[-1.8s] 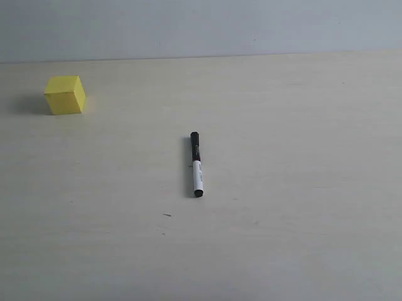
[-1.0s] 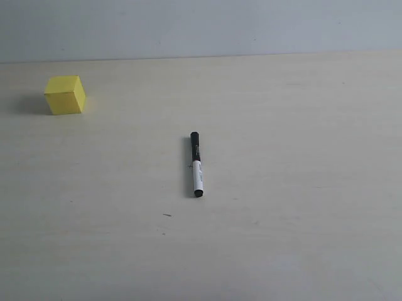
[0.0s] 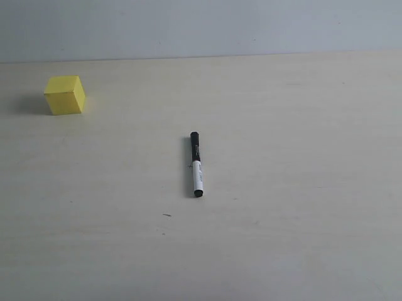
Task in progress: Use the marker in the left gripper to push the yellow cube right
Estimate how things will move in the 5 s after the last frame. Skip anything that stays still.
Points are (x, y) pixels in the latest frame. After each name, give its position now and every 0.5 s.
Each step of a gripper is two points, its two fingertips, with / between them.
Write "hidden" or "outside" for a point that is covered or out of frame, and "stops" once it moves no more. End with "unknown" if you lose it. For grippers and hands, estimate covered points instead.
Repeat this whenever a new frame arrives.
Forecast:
black and white marker: (197, 164) (197, 164) (197, 164) (197, 164) (197, 164) (197, 164) (197, 164) (197, 164) (197, 163) (153, 106) hidden
robot's left gripper: outside outside (34, 65)/(35, 65) (176, 98)/(201, 107) (178, 153)/(203, 159) (185, 169)/(210, 172) (184, 174)/(209, 177) (187, 174)/(211, 176) (191, 172)/(202, 173) (163, 132)/(173, 138) (25, 1)/(38, 11)

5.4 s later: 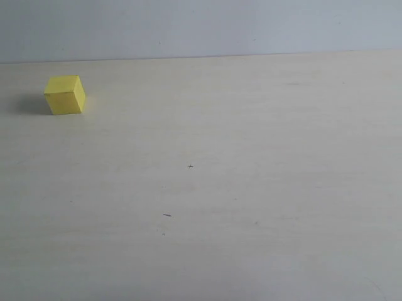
black and white marker: hidden hidden hidden (3, 96) (5, 100) (5, 97) (13, 103) (45, 103) (19, 99) (42, 94) (79, 87)
yellow cube: (65, 95) (65, 95) (65, 95) (65, 95) (65, 95) (65, 95) (69, 95) (90, 93) (97, 93) (119, 90) (135, 89)
robot's left gripper: outside outside outside outside outside outside outside (38, 102)/(37, 111) (7, 99)/(7, 108) (73, 96)/(72, 105) (61, 84)/(60, 92)

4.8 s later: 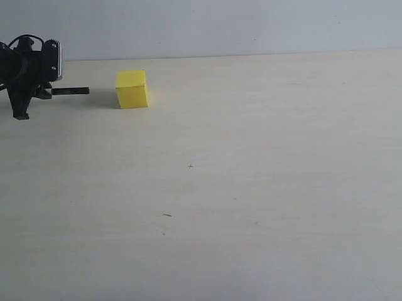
black and white marker: (57, 92) (91, 86) (97, 88) (108, 89) (110, 88) (122, 85) (127, 81) (125, 81) (112, 84) (137, 75) (122, 73)
yellow cube: (132, 89) (146, 89) (162, 88) (168, 88) (174, 88) (180, 86) (185, 85) (194, 83) stops
robot's left gripper: (50, 91)/(49, 100) (103, 87)/(102, 96) (92, 87)/(91, 96) (120, 91)/(119, 99) (97, 90)/(97, 99) (130, 86)/(130, 95) (131, 77)/(132, 86) (118, 88)/(120, 97) (104, 84)/(104, 93) (135, 74)/(135, 83) (113, 75)/(114, 84)

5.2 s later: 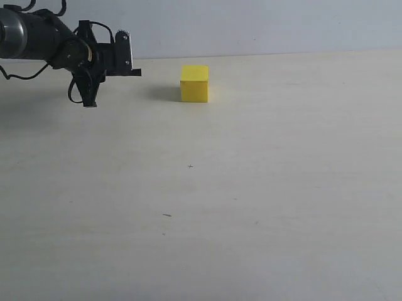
black and white marker: (112, 72) (145, 77) (149, 73) (177, 76) hidden hidden hidden hidden hidden hidden hidden
yellow cube: (194, 83) (211, 83) (223, 83) (240, 83) (251, 83) (256, 81) (262, 80) stops
robot's left gripper: (102, 70)/(102, 80) (161, 79)/(161, 88) (117, 76)/(118, 85) (179, 81)/(180, 90) (144, 75)/(145, 84) (193, 86)/(194, 95) (184, 78)/(186, 87) (205, 98)/(208, 107) (214, 83)/(221, 91) (205, 88)/(209, 97) (167, 54)/(170, 64)

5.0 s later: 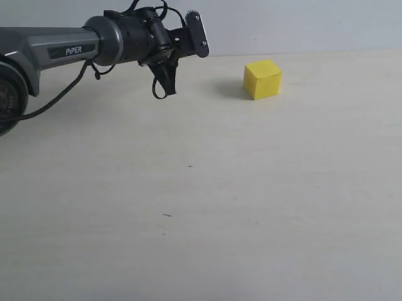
black and white marker: hidden (207, 68) (211, 69) (217, 71) (220, 70) (225, 69) hidden (186, 113) (197, 131) (197, 138) (192, 152)
robot's left gripper: (167, 54)/(170, 64) (197, 66)/(198, 75) (202, 64)/(201, 73) (209, 66)/(208, 75) (215, 64)/(214, 72) (213, 63)/(212, 72) (148, 60)/(156, 66) (176, 112)/(187, 115) (186, 141)/(198, 143) (191, 140)/(202, 141) (187, 161)/(199, 160)

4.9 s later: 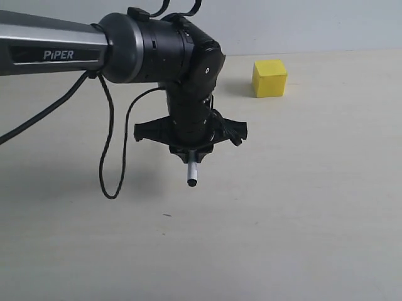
black and white marker: (193, 152) (191, 148) (189, 149) (187, 154) (186, 154) (178, 154) (175, 153) stops
robot's left gripper: (187, 159)/(199, 159) (186, 153)/(198, 152) (181, 161)/(192, 160) (184, 158)/(195, 157) (181, 159)/(197, 157) (172, 159)/(203, 156) (150, 116)/(184, 117) (141, 30)/(142, 30) (18, 56)/(19, 56) outside outside

